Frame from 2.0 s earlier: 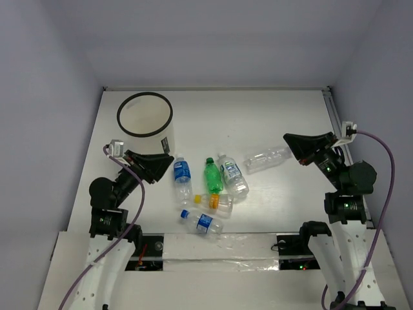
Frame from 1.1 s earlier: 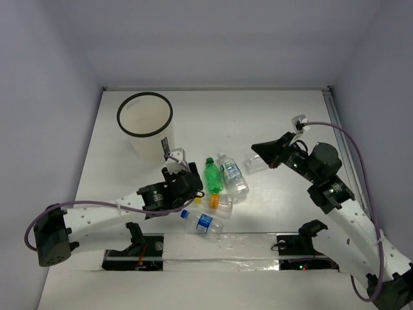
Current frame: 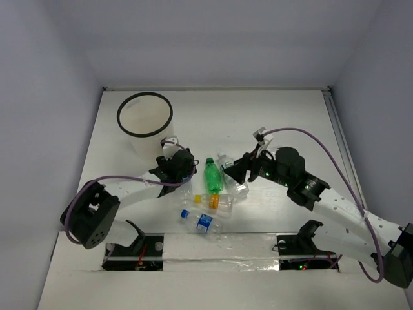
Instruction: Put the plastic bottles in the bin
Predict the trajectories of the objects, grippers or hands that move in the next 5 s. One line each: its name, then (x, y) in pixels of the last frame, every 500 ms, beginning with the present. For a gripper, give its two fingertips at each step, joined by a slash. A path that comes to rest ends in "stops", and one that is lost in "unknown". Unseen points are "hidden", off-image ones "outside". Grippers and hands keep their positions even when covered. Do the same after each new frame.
blue-label bottle with white cap: (183, 180) (182, 166) (178, 146) (162, 106) hidden hidden hidden hidden hidden hidden hidden
large clear bottle with green and blue label: (233, 176) (233, 176) (233, 176) (233, 176) (234, 165) (235, 153) (227, 138) (177, 104) (148, 101) (142, 110) (141, 110)
robot's left gripper: (173, 169)/(188, 165) (177, 164)/(185, 161) (172, 134)/(181, 131) (145, 91)/(156, 86) (114, 81)/(125, 75) (117, 98)/(134, 89) (116, 83)/(139, 71) (116, 103)/(135, 95) (128, 117)/(148, 113) (125, 117)/(147, 113) (138, 113)/(146, 112)
robot's right gripper: (224, 169)/(233, 161) (225, 162)/(242, 157) (219, 157)/(237, 152) (221, 167)/(237, 161) (222, 167)/(236, 162) (225, 152)/(240, 148) (221, 128)/(235, 124) (172, 87)/(184, 82) (132, 86)/(145, 79) (131, 101)/(149, 90) (157, 93)/(157, 93)

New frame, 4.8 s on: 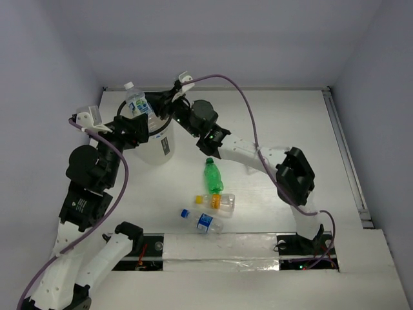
clear unlabelled bottle: (267, 159) (267, 159) (267, 159) (267, 159) (267, 159) (238, 127) (176, 75) (158, 96) (154, 96) (152, 98) (147, 102)
robot's left gripper: (127, 116)/(146, 112) (152, 111)/(152, 111) (239, 121)/(251, 124) (279, 136)/(294, 150) (275, 152)/(284, 161) (275, 131)/(285, 139) (142, 60)/(158, 57) (147, 84)/(162, 81) (145, 95)/(158, 91) (136, 94)/(160, 86) (130, 71)/(153, 63)
robot's right gripper: (146, 94)/(150, 92) (186, 106)/(186, 106) (313, 118)/(313, 118) (329, 132)/(338, 136) (310, 135)/(322, 135) (284, 145)/(292, 141) (244, 156)/(251, 149) (241, 156)/(247, 148) (238, 157)/(244, 149) (235, 158)/(241, 151) (218, 166)/(219, 166)

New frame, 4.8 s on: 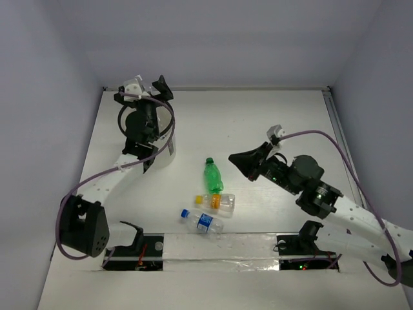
clear unlabelled bottle: (148, 99) (144, 107) (140, 114) (139, 116) (139, 116) (139, 116) (135, 120) (132, 123) stops
blue-label bottle with blue cap: (203, 223) (203, 223) (203, 223) (192, 196) (178, 150) (158, 94) (154, 110) (154, 115) stops
robot's left gripper: (135, 83)/(160, 76) (142, 78)/(150, 75) (145, 125)/(151, 124) (138, 138)/(148, 136) (126, 139)/(138, 137) (127, 142)/(138, 140) (130, 142)/(141, 140) (131, 139)/(148, 135) (180, 145)/(181, 145) (199, 166)/(216, 166) (208, 167)/(219, 168)
robot's right gripper: (228, 156)/(229, 155) (204, 193)/(205, 191) (195, 223)/(205, 208) (189, 227)/(198, 213) (164, 179)/(175, 166) (135, 83)/(149, 77) (140, 107)/(154, 101) (139, 108)/(159, 98) (209, 109)/(209, 109) (242, 164)/(249, 161) (237, 182)/(251, 176)

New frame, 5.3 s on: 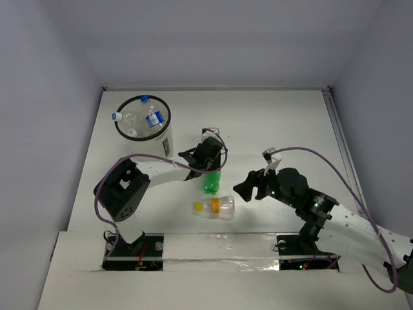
green bottle: (213, 176) (220, 167) (217, 163) (218, 159) (217, 158) (217, 158) (211, 139) (157, 102) (142, 105) (143, 111) (144, 117)
orange-label bottle with yellow cap: (216, 205) (215, 198) (214, 190) (215, 194) (215, 197) (215, 197) (215, 198) (215, 198) (215, 199) (213, 198) (206, 182)
robot's left gripper: (211, 163)/(216, 163) (187, 107)/(188, 107) (181, 121)/(183, 120) (195, 145)/(211, 147) (216, 137)/(231, 146) (219, 150)/(227, 157) (214, 124)/(225, 129) (149, 90)/(162, 87) (131, 96)/(144, 91) (134, 106)/(146, 102) (126, 109)/(147, 100)
robot's right gripper: (233, 186)/(247, 180) (213, 194)/(226, 185) (217, 171)/(235, 165) (230, 158)/(243, 158) (242, 163)/(257, 164) (244, 167)/(254, 166) (219, 184)/(227, 178) (204, 196)/(217, 179) (208, 207)/(219, 189) (208, 205)/(215, 192) (201, 189)/(210, 177)

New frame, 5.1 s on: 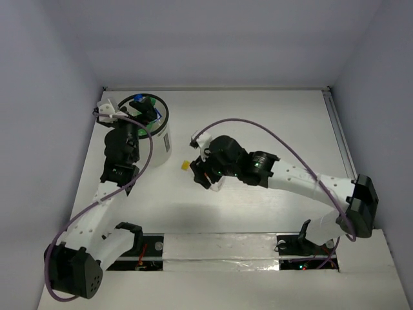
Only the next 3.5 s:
white bin with black rim: (143, 129) (143, 129) (141, 131) (138, 134) (135, 136) stops
clear unlabelled bottle: hidden (130, 123) (129, 124) (127, 127) (124, 131) stops
blue-label bottle with blue cap: (150, 114) hidden hidden hidden hidden hidden (132, 121) (132, 121)
green bottle: (145, 118) (143, 119) (143, 121) (144, 125) stops
orange-label bottle with yellow cap: (203, 175) (157, 126) (132, 106) (133, 114) (132, 120) stops
robot's left gripper: (125, 106)/(146, 97) (111, 103)/(135, 97) (105, 119)/(129, 112) (103, 120)/(127, 113) (106, 119)/(130, 112) (105, 120)/(130, 112) (114, 121)/(138, 116) (149, 132)/(166, 133)
robot's right gripper: (195, 178)/(205, 166) (153, 125)/(166, 114) (119, 111)/(131, 103) (126, 119)/(137, 112) (130, 125)/(147, 113) (129, 124)/(147, 112) (178, 114)/(178, 114) (304, 137)/(311, 138)

